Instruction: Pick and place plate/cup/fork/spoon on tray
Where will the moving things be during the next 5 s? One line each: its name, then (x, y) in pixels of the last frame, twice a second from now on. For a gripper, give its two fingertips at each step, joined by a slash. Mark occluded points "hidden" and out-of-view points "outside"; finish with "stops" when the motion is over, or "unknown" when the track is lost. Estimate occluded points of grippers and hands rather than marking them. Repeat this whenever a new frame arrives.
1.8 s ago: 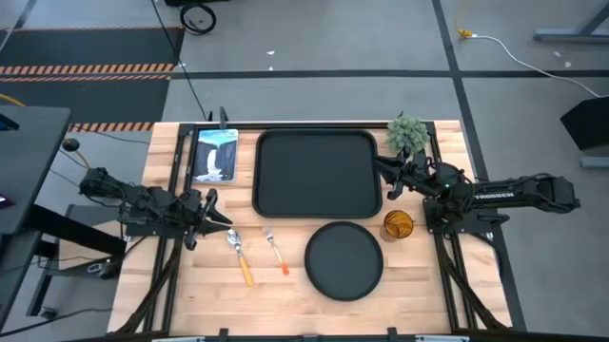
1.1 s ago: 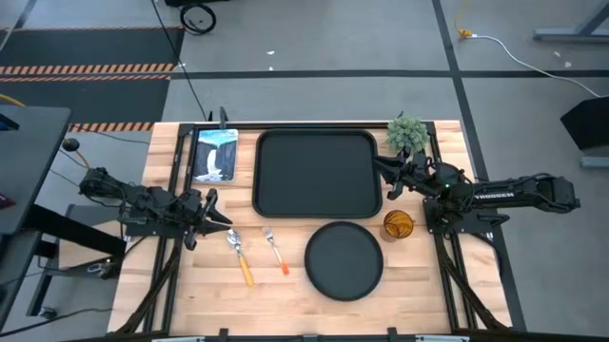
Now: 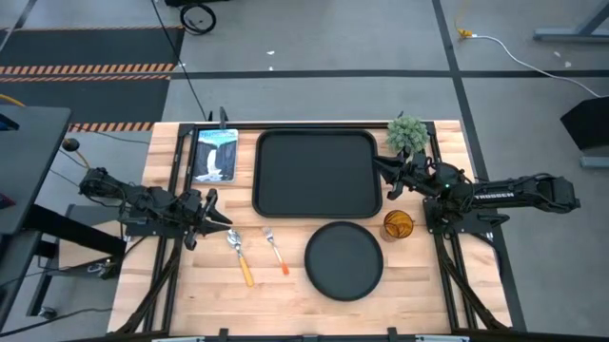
robot's left gripper: (232, 223)/(230, 227) (232, 223)/(230, 227) (232, 194)/(232, 198) (229, 189)/(229, 193) (229, 188)/(229, 193) (223, 176)/(224, 180) (227, 179)/(227, 183) stops
robot's right gripper: (373, 160)/(374, 156) (373, 159)/(374, 155) (375, 158)/(375, 155) (359, 156)/(361, 153) (357, 167)/(359, 163) (368, 178)/(370, 174) (387, 200)/(391, 190) (393, 210)/(395, 200) (394, 215)/(395, 205) (398, 218)/(399, 209) (400, 218)/(401, 213)

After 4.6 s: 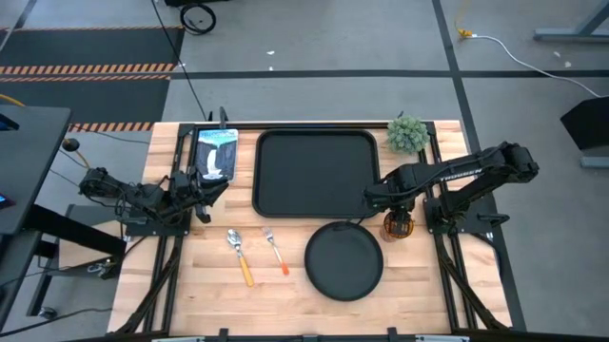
amber glass cup: (398, 225) (398, 225) (398, 224) (395, 212) (385, 186) (374, 160) (366, 139) stops
robot's right gripper: (398, 220)/(400, 210) (400, 218)/(401, 214) (401, 216)/(401, 215) (399, 201)/(400, 200) (379, 159)/(380, 159) (369, 132)/(370, 131) (373, 126)/(373, 126) (371, 130)/(372, 129) (372, 128)/(375, 126) (367, 122)/(371, 119) (340, 117)/(344, 112)

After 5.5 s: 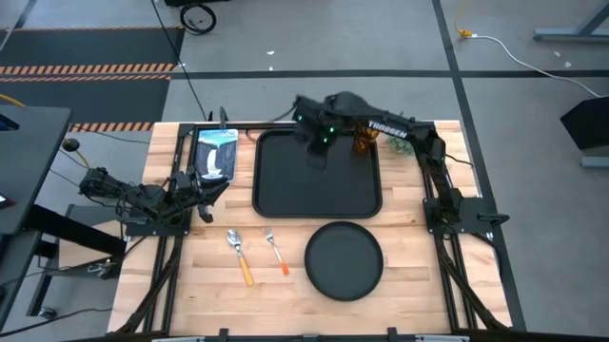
robot's right gripper: (313, 155)/(315, 149) (315, 196)/(317, 189) (330, 229)/(332, 221) (347, 233)/(350, 226) (346, 233)/(350, 227) (321, 237)/(324, 230) (334, 235)/(336, 228) (364, 234)/(367, 229) (374, 241)/(378, 237) (372, 246)/(377, 242) (374, 244)/(375, 242)

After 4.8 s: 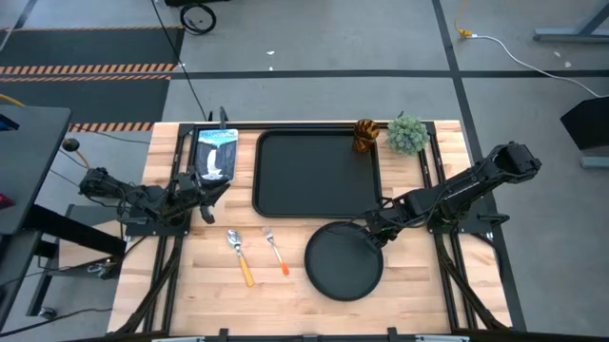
round black plate: (344, 260) (340, 243) (336, 225) (332, 207) (340, 181) stops
robot's left gripper: (228, 180)/(229, 184) (228, 180)/(229, 184) (228, 180)/(229, 184) (228, 180)/(229, 183) (228, 180)/(229, 183) (228, 180)/(229, 183) (228, 180)/(229, 183) (228, 180)/(229, 183) (229, 184)/(230, 188) (230, 216)/(228, 221) (243, 221)/(242, 225)
robot's right gripper: (373, 244)/(376, 242) (374, 243)/(375, 243) (367, 236)/(367, 236) (364, 200)/(365, 200) (372, 181)/(372, 181) (376, 181)/(376, 181) (376, 181)/(377, 182) (377, 184)/(382, 184) (359, 186)/(363, 184) (330, 208)/(331, 204) (331, 205)/(334, 200)

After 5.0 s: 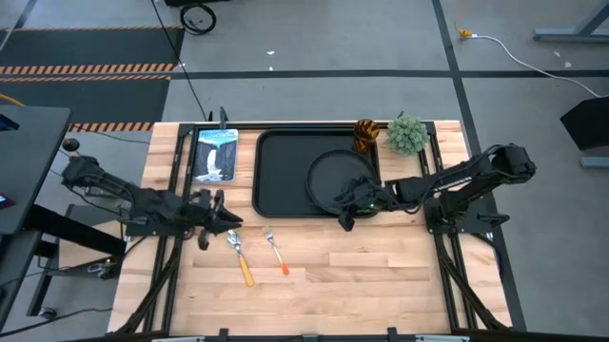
robot's left gripper: (243, 221)/(242, 225) (251, 242)/(251, 245) (259, 267)/(258, 271) (280, 253)/(282, 257) (280, 251)/(284, 252) (271, 253)/(277, 254) (268, 250)/(280, 250) (270, 247)/(277, 247) (270, 252)/(276, 252) stops
robot's right gripper: (331, 205)/(334, 200) (331, 210)/(333, 205) (331, 214)/(333, 208) (333, 232)/(333, 225) (339, 230)/(338, 224) (342, 239)/(341, 232) (343, 247)/(341, 240) (343, 251)/(341, 244) stops

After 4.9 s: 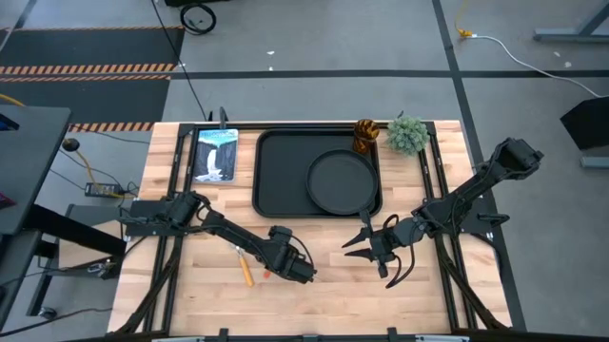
robot's left gripper: (275, 253)/(276, 254) (273, 250)/(278, 252) (277, 252)/(283, 255) (272, 237)/(274, 239) (272, 245)/(272, 246) (273, 246)/(280, 250) (275, 247)/(282, 251) (274, 251)/(281, 255) (273, 252)/(279, 255) (276, 253)/(276, 253) (282, 254)/(282, 254)

